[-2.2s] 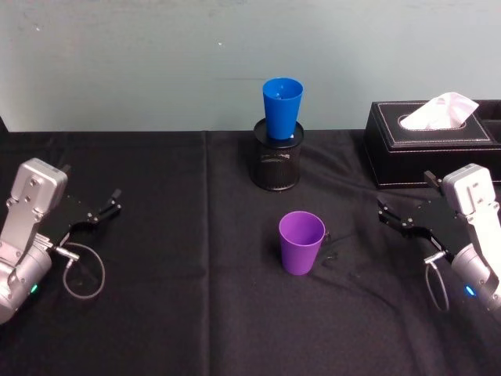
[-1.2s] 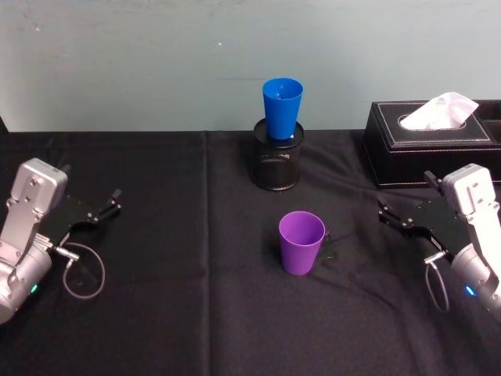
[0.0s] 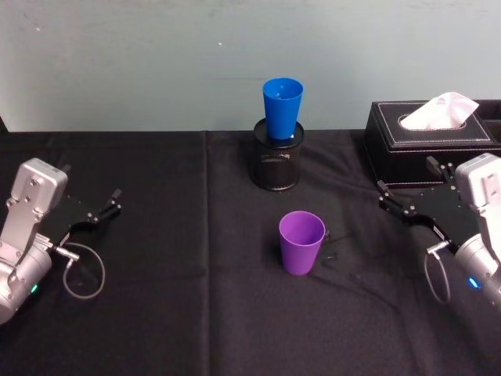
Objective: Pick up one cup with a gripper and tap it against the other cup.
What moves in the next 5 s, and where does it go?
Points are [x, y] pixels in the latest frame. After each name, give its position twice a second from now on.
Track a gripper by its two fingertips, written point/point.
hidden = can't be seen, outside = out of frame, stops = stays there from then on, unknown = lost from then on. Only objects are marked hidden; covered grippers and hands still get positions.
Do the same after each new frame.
purple plastic cup: [301, 241] [301, 241] [301, 241] [301, 241] [301, 241] [301, 241] [301, 241] [301, 241] [301, 239] [306, 221] [308, 188]
robot's right gripper: [382, 185]/[428, 162] [373, 210]/[416, 185] [327, 273]/[360, 238] [300, 268]/[332, 234] [286, 251]/[318, 218] [275, 243]/[306, 211] [277, 245]/[309, 214] [277, 245]/[308, 215] [280, 241]/[304, 218] [285, 222]/[309, 199] [286, 181]/[311, 159]

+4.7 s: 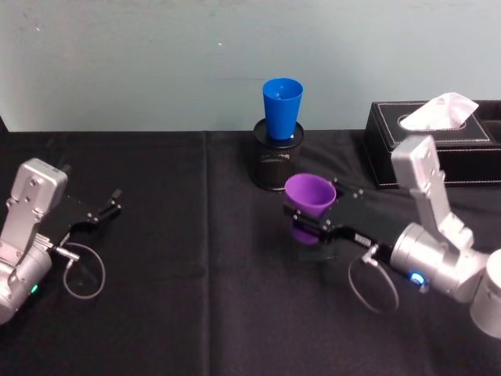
purple plastic cup: [309, 207] [308, 175] [307, 172] [307, 172] [307, 172] [307, 172] [307, 172] [307, 172] [307, 172] [305, 173] [305, 159]
robot's right gripper: [287, 204]/[312, 181] [285, 171]/[311, 149] [284, 168]/[310, 146] [284, 168]/[310, 146] [284, 168]/[310, 146] [284, 168]/[310, 146] [284, 168]/[310, 146] [284, 168]/[310, 146] [284, 168]/[310, 146] [283, 169]/[309, 147] [285, 156]/[311, 137]

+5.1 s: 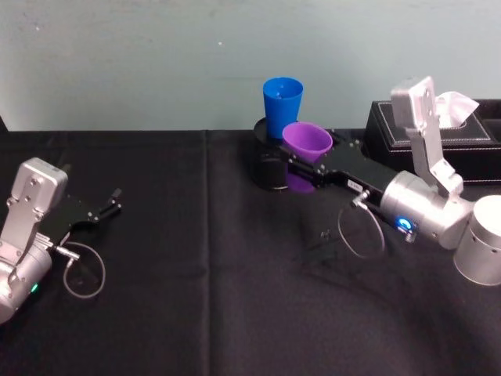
purple plastic cup: [305, 155] [293, 142] [288, 131] [286, 121] [287, 114] stops
robot's right gripper: [283, 151]/[309, 132] [272, 136]/[297, 119] [268, 125]/[294, 109] [267, 114]/[292, 100] [268, 106]/[293, 93] stops

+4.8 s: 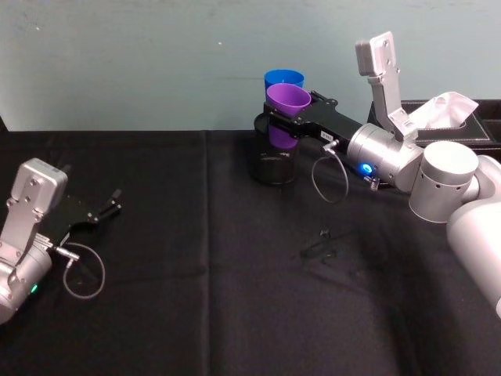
purple plastic cup: [287, 114] [287, 114] [287, 114] [287, 114] [287, 115] [286, 131] [297, 183] [299, 209] [300, 230] stops
robot's right gripper: [267, 107]/[292, 94] [267, 107]/[292, 94] [267, 107]/[292, 94] [267, 107]/[292, 94] [267, 108]/[292, 94] [266, 125]/[290, 109] [276, 179]/[301, 159] [281, 218]/[305, 196] [279, 227]/[303, 206] [278, 229]/[304, 205] [275, 232]/[308, 203]

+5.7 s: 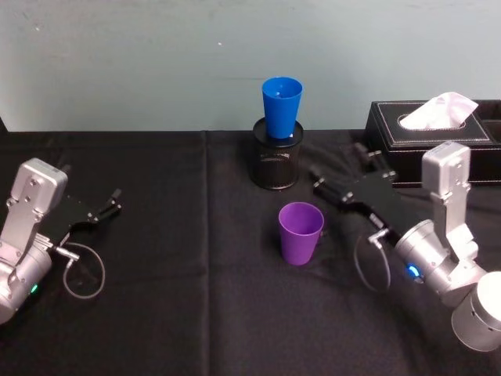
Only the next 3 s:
robot's right gripper: [314, 170]/[357, 148] [349, 185]/[395, 171] stops

